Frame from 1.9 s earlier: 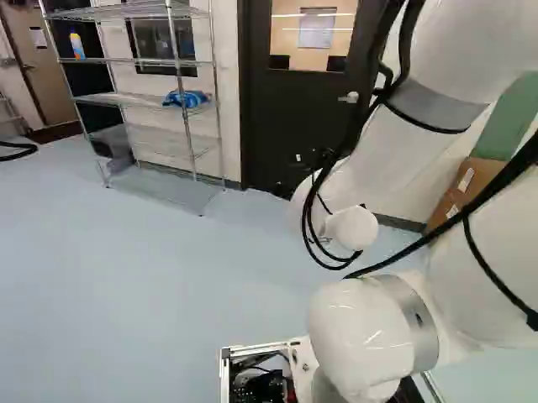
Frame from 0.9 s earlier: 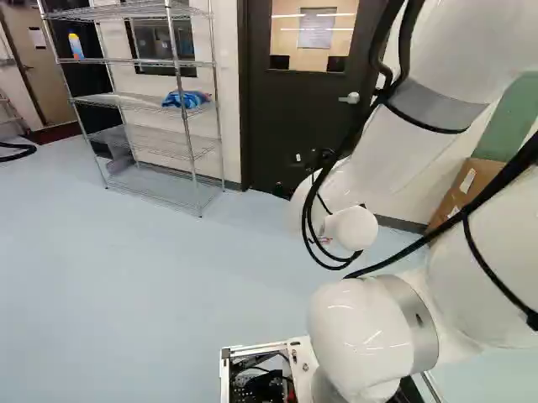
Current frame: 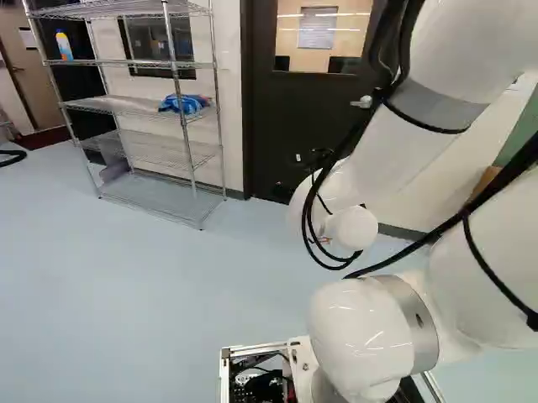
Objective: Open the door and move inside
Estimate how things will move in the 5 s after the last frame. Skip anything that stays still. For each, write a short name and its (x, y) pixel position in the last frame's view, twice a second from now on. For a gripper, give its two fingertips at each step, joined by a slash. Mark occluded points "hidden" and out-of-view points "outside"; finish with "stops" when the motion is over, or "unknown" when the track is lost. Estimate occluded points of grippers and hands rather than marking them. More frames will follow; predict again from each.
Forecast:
dark door with window: (309, 101) (296, 103) (277, 106) (259, 110) (239, 115) (231, 120) (226, 124) stops
robot's right gripper: (278, 183)/(315, 181) (278, 183)/(315, 181) (278, 183)/(315, 181) (278, 183)/(315, 181) (278, 183)/(315, 181) (278, 183)/(315, 181) (278, 183)/(315, 181) (278, 183)/(315, 181) (278, 173)/(314, 171) (277, 160)/(314, 159) (277, 148)/(313, 147)

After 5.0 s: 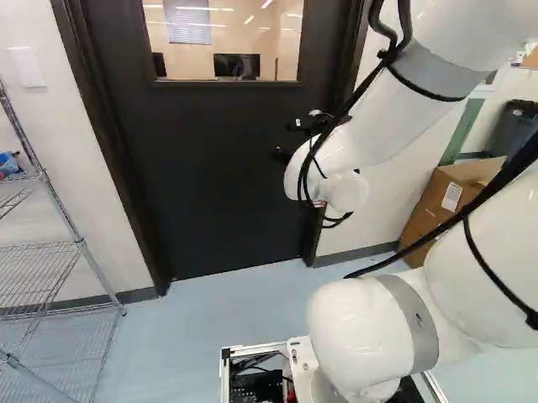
robot's right gripper: (277, 148)/(313, 147) (277, 133)/(312, 133) (276, 120)/(310, 120) (274, 112)/(307, 112) (273, 110)/(305, 110) (272, 115)/(304, 115) (272, 124)/(302, 124) (272, 132)/(302, 132) (274, 140)/(303, 140) (273, 148)/(302, 147) (274, 150)/(303, 150)

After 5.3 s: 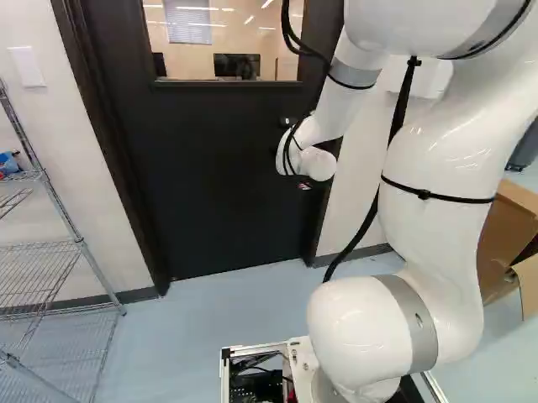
robot's right gripper: (275, 148)/(305, 148) (275, 140)/(306, 140) (276, 131)/(307, 132) (276, 122)/(309, 123) (276, 116)/(308, 116) (276, 114)/(307, 115) (276, 117)/(307, 117) (276, 125)/(306, 125) (277, 133)/(306, 133) (278, 139)/(306, 140) (277, 143)/(305, 143)

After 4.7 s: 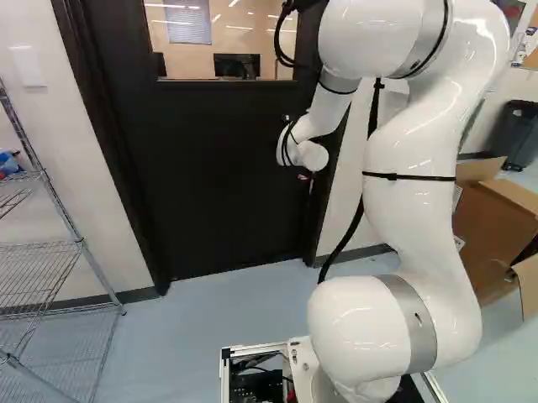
dark door with window: (224, 124) (222, 123) (221, 122) (219, 121) (216, 120) (213, 120) (210, 119) stops
robot's right gripper: (277, 141)/(305, 142) (278, 142)/(305, 143) (280, 138)/(306, 141) (278, 135)/(302, 140) (271, 132)/(295, 137) (265, 130)/(288, 134) (257, 128)/(280, 132) (253, 128)/(276, 131) (256, 130)/(279, 133) (260, 133)/(284, 136) (260, 136)/(286, 138)

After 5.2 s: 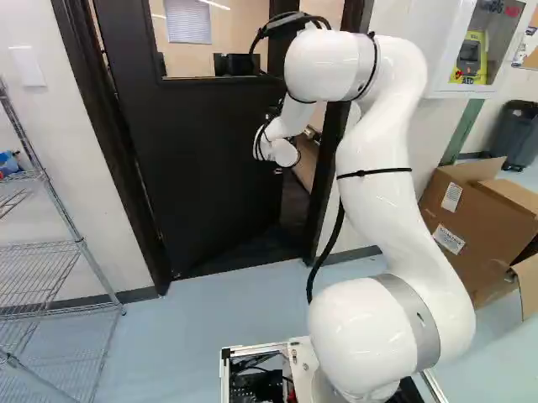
dark door with window: (208, 118) (208, 118) (208, 118) (208, 118) (208, 118) (208, 118) (208, 118) (208, 118) (218, 118) (234, 118) (246, 119)
robot's right gripper: (260, 137)/(286, 139) (257, 141)/(284, 142) (256, 145)/(284, 146) (256, 150)/(285, 150) (257, 155)/(288, 154) (262, 160)/(294, 159) (272, 165)/(305, 164) (278, 167)/(313, 168) stops

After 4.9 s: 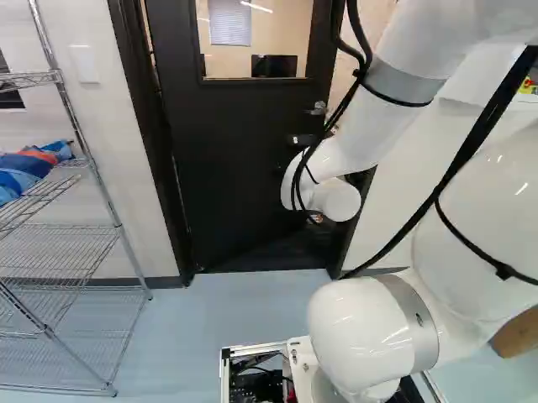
dark door with window: (246, 118) (247, 122) (247, 125) (242, 129) (231, 135) (215, 144) (215, 146) (215, 149) stops
robot's right gripper: (278, 167)/(313, 168) (278, 167)/(313, 168) (278, 167)/(313, 168) (278, 167)/(313, 168) (278, 167)/(313, 168) (278, 167)/(313, 168) (278, 167)/(313, 168) (278, 167)/(313, 168) (275, 165)/(309, 165) (268, 160)/(301, 160) (258, 159)/(291, 157)

